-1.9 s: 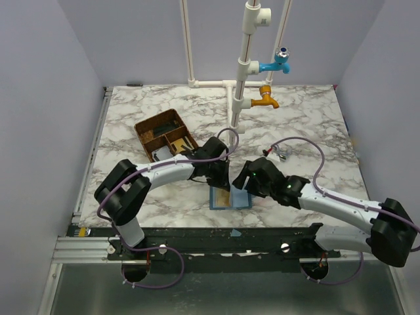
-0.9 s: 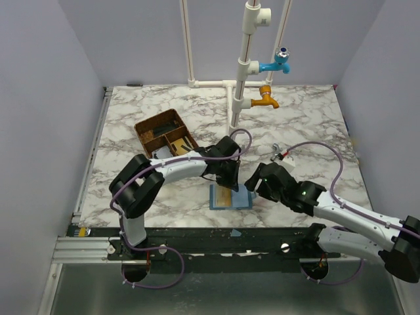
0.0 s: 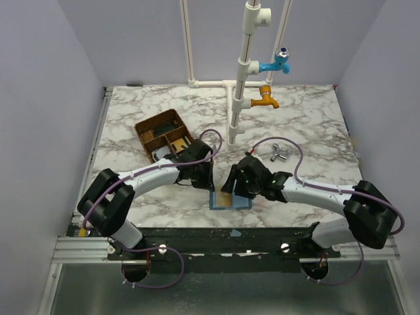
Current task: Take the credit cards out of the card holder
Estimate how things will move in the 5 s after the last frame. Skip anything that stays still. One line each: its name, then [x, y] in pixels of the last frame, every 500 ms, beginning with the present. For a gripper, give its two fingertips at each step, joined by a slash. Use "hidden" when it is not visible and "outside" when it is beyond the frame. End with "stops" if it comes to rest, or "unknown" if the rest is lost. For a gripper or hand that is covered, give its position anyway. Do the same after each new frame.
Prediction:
gold credit card: [223, 196] [224, 196] [226, 196] [227, 196] [228, 196] [228, 196] [230, 196] [235, 196] [240, 196] [240, 190] [233, 179]
robot's left gripper: [214, 189]/[214, 189] [216, 191]/[216, 191] [218, 194]/[218, 194] [220, 193]/[220, 193] [220, 193]/[220, 193] [221, 193]/[221, 193] [220, 192]/[220, 192] [219, 192]/[219, 192] [219, 192]/[219, 192] [217, 187]/[218, 187] [205, 170]/[223, 168]
robot's right gripper: [223, 189]/[235, 192] [221, 189]/[233, 192] [225, 191]/[235, 195] [231, 192]/[236, 194] [232, 194]/[233, 195] [235, 195]/[235, 195] [236, 195]/[236, 195] [242, 194]/[242, 194] [247, 194]/[247, 194] [246, 188]/[246, 188] [239, 176]/[239, 176]

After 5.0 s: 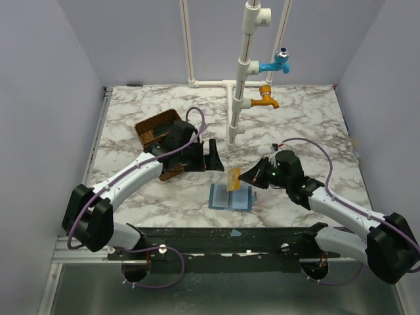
gold credit card: [234, 179] [222, 172] [220, 169] [215, 166] [196, 146] [181, 140] [182, 147] stops
robot's left gripper: [206, 170]/[224, 169] [205, 173]/[219, 168] [215, 171]/[216, 170] [216, 169]/[216, 169] [196, 147]/[196, 147] [182, 136]/[182, 136] [183, 140]/[183, 140] [177, 140]/[189, 133] [180, 141]/[193, 135] [183, 157]/[197, 153] [182, 164]/[196, 161]
robot's right gripper: [240, 177]/[240, 177] [229, 170]/[229, 170] [224, 167]/[224, 167] [224, 160]/[230, 169] [231, 162]/[242, 170] [235, 165]/[248, 172] [237, 165]/[250, 171] [237, 165]/[250, 172] [236, 168]/[249, 174] [223, 179]/[240, 184] [215, 189]/[232, 192]

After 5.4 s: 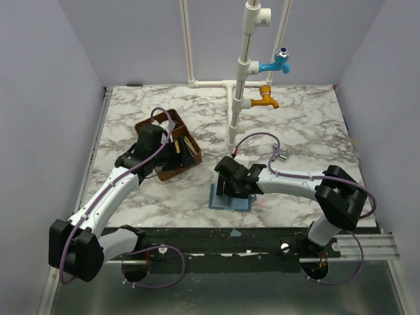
robot's left gripper: [183, 165]/[196, 162] [184, 165]/[196, 162] [184, 167]/[197, 164] [184, 168]/[197, 165] [188, 172]/[199, 170] [204, 180]/[204, 180] [212, 188]/[212, 188] [216, 189]/[216, 189] [218, 191]/[218, 191] [220, 192]/[220, 192] [229, 192]/[229, 192]
robot's right gripper: [219, 192]/[234, 194] [218, 193]/[231, 194] [217, 193]/[231, 193] [217, 194]/[230, 194] [226, 195]/[227, 195] [228, 195]/[228, 195] [227, 196]/[227, 196] [227, 196]/[227, 196] [227, 196]/[227, 196] [226, 192]/[233, 194] [236, 184]/[247, 188]

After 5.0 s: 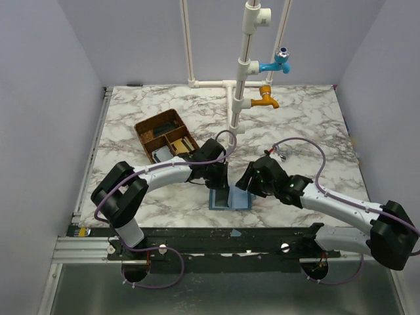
robot's left gripper: [229, 192]/[229, 192] [237, 196]/[237, 196] [237, 191]/[237, 191] [218, 186]/[218, 186] [215, 189]/[215, 189] stops
robot's right gripper: [237, 184]/[248, 188] [244, 184]/[256, 188] [243, 185]/[254, 189] [232, 188]/[243, 192] [225, 189]/[235, 192] [224, 189]/[233, 192] [224, 191]/[233, 194] [230, 194]/[233, 195] [231, 195]/[232, 196] [233, 195]/[233, 195] [235, 195]/[235, 195]

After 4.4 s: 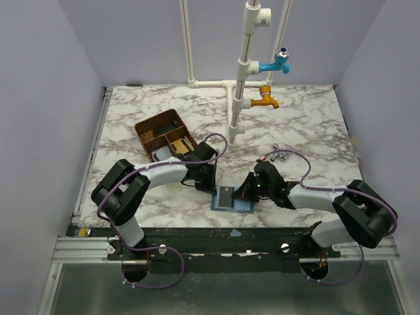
black credit card: [226, 197] [226, 197] [227, 197] [226, 197] [226, 197] [229, 197] [231, 198] [234, 198] [233, 198] stops
robot's right gripper: [233, 195]/[233, 195] [235, 195]/[236, 195] [235, 196]/[236, 197] [233, 196]/[234, 197] [233, 197]/[233, 197] [237, 196]/[237, 196] [240, 197]/[240, 197] [242, 196]/[242, 196] [245, 196]/[245, 196] [240, 195]/[243, 197] [234, 195]/[238, 197]

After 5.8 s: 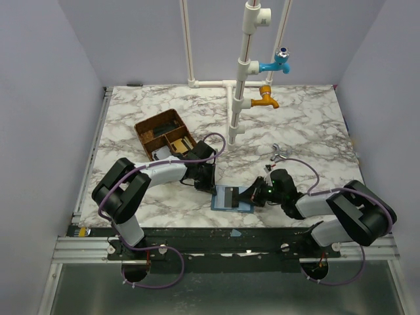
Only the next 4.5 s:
blue card holder: [232, 199] [232, 199] [232, 199] [232, 199] [231, 198] [225, 196] stops
black credit card: [232, 198] [236, 198] [239, 198] [241, 197] [244, 196] [242, 186] [235, 178] [224, 171] [219, 166] [218, 165]
robot's left gripper: [215, 193]/[215, 193] [215, 192]/[215, 192] [215, 192]/[215, 192] [215, 192]/[215, 192] [213, 191]/[213, 191] [206, 183]/[213, 183] [204, 168]/[218, 166] [209, 168]/[219, 165] [213, 167]/[218, 164] [216, 167]/[216, 167]
robot's right gripper: [237, 198]/[237, 198] [241, 197]/[241, 197] [244, 197]/[244, 197] [247, 198]/[247, 198] [249, 196]/[249, 196] [248, 190]/[248, 190] [241, 177]/[241, 177] [228, 170]/[228, 170] [224, 166]/[224, 166] [223, 166]/[224, 167]

